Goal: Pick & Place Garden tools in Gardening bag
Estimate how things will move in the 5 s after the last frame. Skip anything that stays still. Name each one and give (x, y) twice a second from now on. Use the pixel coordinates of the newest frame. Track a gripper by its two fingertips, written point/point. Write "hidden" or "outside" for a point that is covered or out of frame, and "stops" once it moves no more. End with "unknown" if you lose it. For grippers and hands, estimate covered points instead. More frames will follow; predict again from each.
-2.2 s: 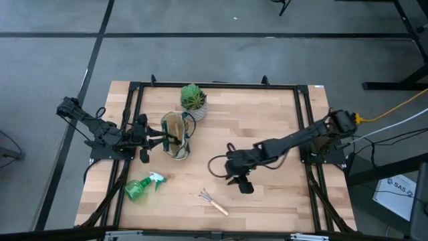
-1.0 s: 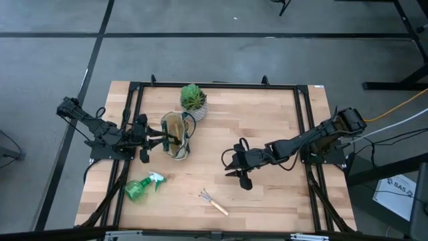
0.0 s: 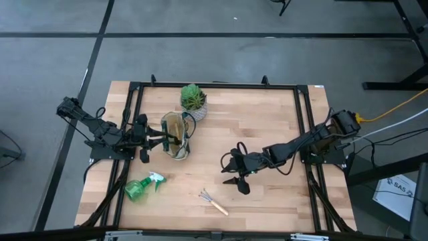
robot's right gripper: (224, 183)/(222, 172) (224, 187)/(222, 177) (221, 191)/(218, 180) (221, 191)/(218, 180) (222, 195)/(219, 183) (219, 198)/(214, 187) (219, 198)/(215, 188) (217, 194)/(215, 184) (217, 196)/(215, 186) (223, 207)/(219, 197) (217, 204)/(215, 201)

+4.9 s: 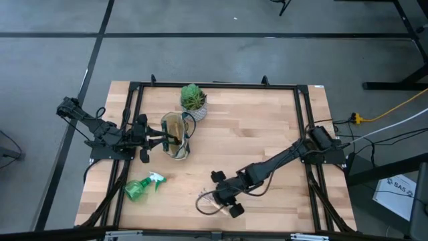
hand rake with wooden handle: (214, 203) hidden hidden hidden (213, 191) hidden hidden hidden (211, 187) stops
robot's right gripper: (218, 203)/(216, 200) (215, 209)/(213, 207) (216, 210)/(215, 209) (220, 197)/(219, 195) (218, 190)/(217, 188) (227, 198)/(226, 197) (212, 197)/(211, 196) (204, 197)/(202, 191) (199, 197)/(198, 185) (201, 189)/(203, 179) (205, 188)/(206, 177)

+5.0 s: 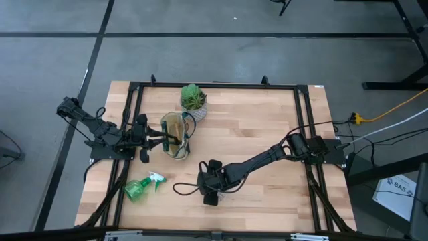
hand rake with wooden handle: (213, 187) hidden hidden hidden hidden hidden (205, 147) (192, 136) (179, 129) (171, 127) (170, 125)
robot's right gripper: (205, 188)/(206, 177) (205, 184)/(205, 179) (205, 182)/(205, 179) (204, 182)/(204, 179) (207, 179)/(207, 177) (216, 170)/(217, 168) (211, 151)/(211, 148) (188, 136)/(189, 133) (175, 126)/(176, 124) (164, 125)/(165, 122) (162, 123)/(163, 120)

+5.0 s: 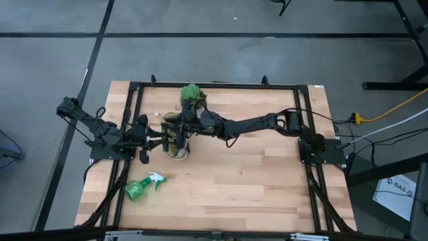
hand rake with wooden handle: (170, 125) (170, 125) (171, 128) (173, 134) stops
robot's right gripper: (162, 123)/(163, 120) (163, 121)/(164, 118) (166, 119)/(168, 115) (164, 122)/(168, 114) (171, 133)/(174, 125) (189, 145)/(190, 135) (225, 161)/(224, 152) (246, 169)/(245, 161) (239, 176)/(238, 168) (235, 174)/(234, 166) (235, 173)/(234, 165)

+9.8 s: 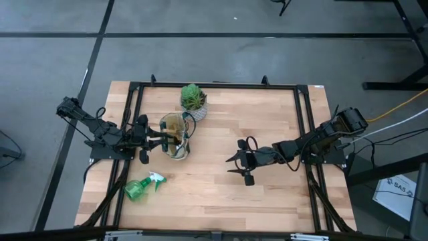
robot's left gripper: (167, 135)/(167, 140) (167, 135)/(167, 139) (167, 136)/(167, 140) (166, 145)/(164, 150) (173, 159)/(170, 166) (166, 177)/(163, 185) (161, 183)/(159, 191) (156, 188)/(155, 196) (156, 184)/(157, 191) (148, 184)/(151, 190) (150, 182)/(153, 188)

